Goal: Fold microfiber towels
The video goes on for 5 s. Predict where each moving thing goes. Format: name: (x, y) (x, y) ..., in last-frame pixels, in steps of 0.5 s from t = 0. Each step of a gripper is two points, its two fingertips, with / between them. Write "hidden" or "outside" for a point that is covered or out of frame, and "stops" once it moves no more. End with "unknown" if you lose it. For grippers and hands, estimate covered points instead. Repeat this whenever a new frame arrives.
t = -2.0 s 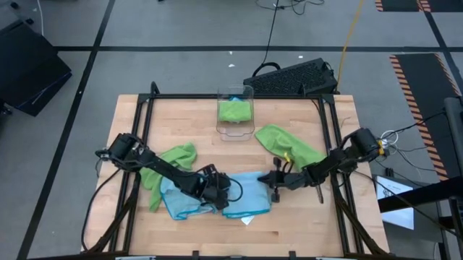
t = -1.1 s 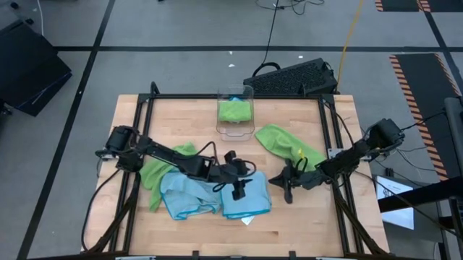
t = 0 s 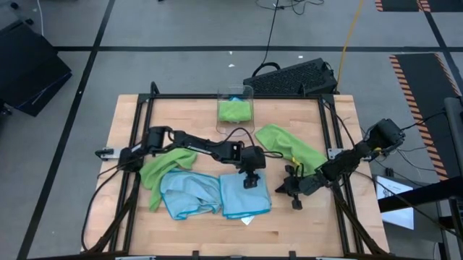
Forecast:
light blue microfiber towel with white tag: (245, 194) (246, 189) (245, 183) (244, 183) (244, 183) (244, 183) (247, 185) (249, 187) (251, 188) stops
robot's left gripper: (258, 167)/(258, 179) (257, 168)/(257, 169) (248, 156)/(249, 157) (248, 156)/(248, 157) (249, 156)/(249, 157) (249, 156)/(250, 157) (257, 162)/(257, 162) (259, 169)/(259, 169) (262, 174)/(262, 174) (261, 174)/(262, 175) (247, 166)/(248, 176)
robot's right gripper: (275, 192)/(275, 192) (274, 179)/(274, 179) (273, 177)/(274, 175) (268, 178)/(272, 172) (265, 174)/(271, 169) (264, 176)/(269, 171) (266, 173)/(267, 173) (269, 179)/(271, 171) (262, 176)/(263, 164) (259, 179)/(259, 175) (260, 177)/(260, 177)

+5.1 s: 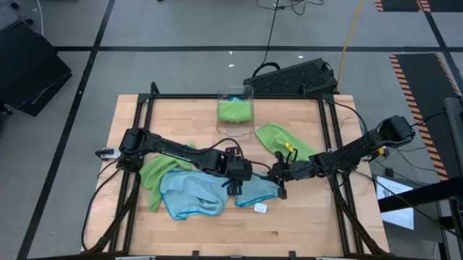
light blue microfiber towel with white tag: (253, 188) (255, 188) (254, 188) (253, 188) (253, 188) (253, 188) (250, 186) (246, 173) (248, 175) (249, 169) (248, 166)
robot's left gripper: (241, 167)/(242, 178) (230, 172)/(230, 179) (230, 177)/(230, 179) (227, 180)/(227, 185) (227, 180)/(227, 181) (228, 181)/(229, 182) (229, 181)/(229, 181) (229, 161)/(229, 161) (226, 166)/(226, 166) (234, 165)/(234, 165) (233, 175)/(233, 175)
robot's right gripper: (260, 177)/(260, 177) (260, 176)/(260, 176) (260, 176)/(260, 176) (259, 176)/(259, 176) (259, 176)/(259, 176) (259, 178)/(259, 174) (258, 175)/(258, 174) (259, 161)/(259, 161) (263, 159)/(263, 159) (264, 157)/(264, 156) (265, 166)/(265, 166)

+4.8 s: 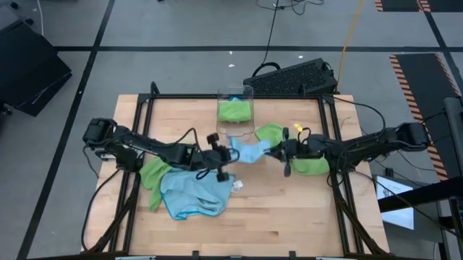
light blue microfiber towel with white tag: (247, 154) (250, 183) (251, 183) (250, 187) (250, 191) (250, 188) (250, 184) (250, 190) (250, 198) stops
robot's left gripper: (234, 154)/(234, 155) (238, 196)/(238, 196) (231, 200)/(231, 201) (228, 204)/(228, 205) (228, 192)/(228, 193) (226, 190)/(227, 196) (228, 189)/(229, 195) (237, 204)/(237, 205) (229, 190)/(229, 190) (228, 192)/(228, 193) (227, 189)/(227, 191)
robot's right gripper: (263, 151)/(263, 151) (268, 184)/(268, 184) (263, 194)/(263, 194) (264, 199)/(264, 198) (261, 186)/(261, 186) (261, 186)/(261, 186) (261, 186)/(261, 186) (268, 205)/(267, 204) (264, 193)/(264, 193) (262, 188)/(262, 188) (261, 183)/(262, 180)

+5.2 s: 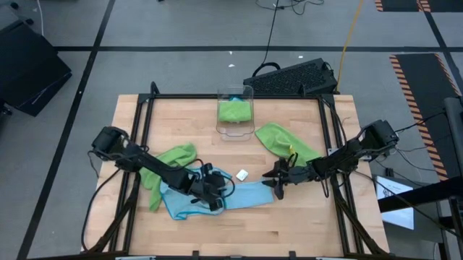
light blue microfiber towel with white tag: (248, 195) (248, 195) (248, 194) (248, 194) (247, 193) (246, 193) (246, 193) (249, 185) stops
robot's left gripper: (224, 183)/(226, 189) (234, 186)/(235, 194) (237, 190)/(238, 194) (236, 190)/(236, 194) (238, 198)/(238, 204) (243, 199)/(243, 212) (239, 196)/(240, 204) (241, 191)/(241, 193) (245, 189)/(245, 190) (245, 190)/(245, 190) (249, 179)/(252, 192)
robot's right gripper: (261, 181)/(262, 176) (260, 182)/(260, 175) (251, 190)/(251, 188) (251, 187)/(251, 187) (260, 201)/(260, 199) (263, 207)/(261, 198) (259, 203)/(258, 193) (255, 199)/(256, 189) (253, 196)/(253, 186) (251, 190)/(252, 185) (248, 182)/(248, 182)

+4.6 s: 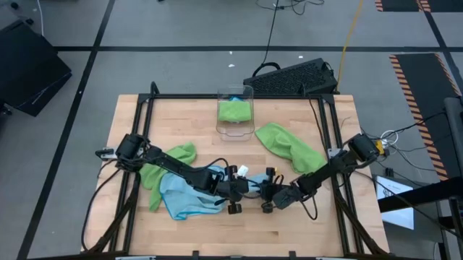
light blue microfiber towel with white tag: (250, 185) (247, 183) (245, 181) (238, 177) (236, 181) (240, 186) (246, 191) (249, 191) (251, 189) (254, 188) (252, 184)
robot's left gripper: (245, 189)/(245, 190) (250, 178)/(253, 194) (243, 180)/(246, 191) (231, 174)/(233, 183) (216, 177)/(219, 187) (228, 184)/(231, 195) (228, 191)/(230, 202) (227, 188)/(230, 201) (235, 185)/(238, 210) (243, 177)/(248, 201) (245, 173)/(250, 197)
robot's right gripper: (251, 187)/(251, 186) (248, 181)/(248, 181) (247, 178)/(247, 178) (241, 174)/(241, 173) (240, 178)/(240, 177) (241, 185)/(241, 184) (245, 187)/(245, 186) (250, 189)/(250, 188) (256, 192)/(256, 191) (255, 186)/(255, 185) (251, 179)/(251, 178)

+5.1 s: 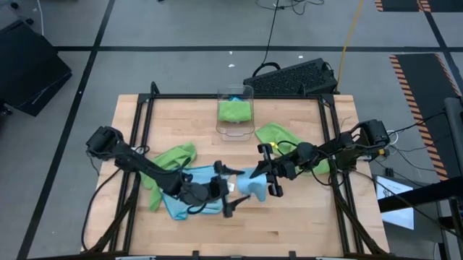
light blue microfiber towel with white tag: (252, 183) (248, 182) (244, 181) (239, 180) (233, 168) (232, 164) (233, 164) (233, 164) (234, 163) stops
robot's left gripper: (245, 172)/(251, 196) (247, 176)/(252, 199) (249, 182)/(250, 188) (238, 176)/(238, 177) (231, 161)/(232, 163) (232, 164)/(233, 166) (233, 164)/(234, 166) (233, 164)/(234, 166) (235, 164)/(235, 166) (223, 152)/(229, 168) (220, 138)/(226, 159)
robot's right gripper: (251, 179)/(251, 178) (250, 175)/(249, 175) (249, 176)/(249, 175) (251, 176)/(248, 167) (253, 173)/(254, 159) (241, 171)/(245, 150) (239, 165)/(242, 144) (240, 171)/(238, 153) (239, 164)/(239, 163) (242, 166)/(241, 164) (244, 162)/(244, 161)

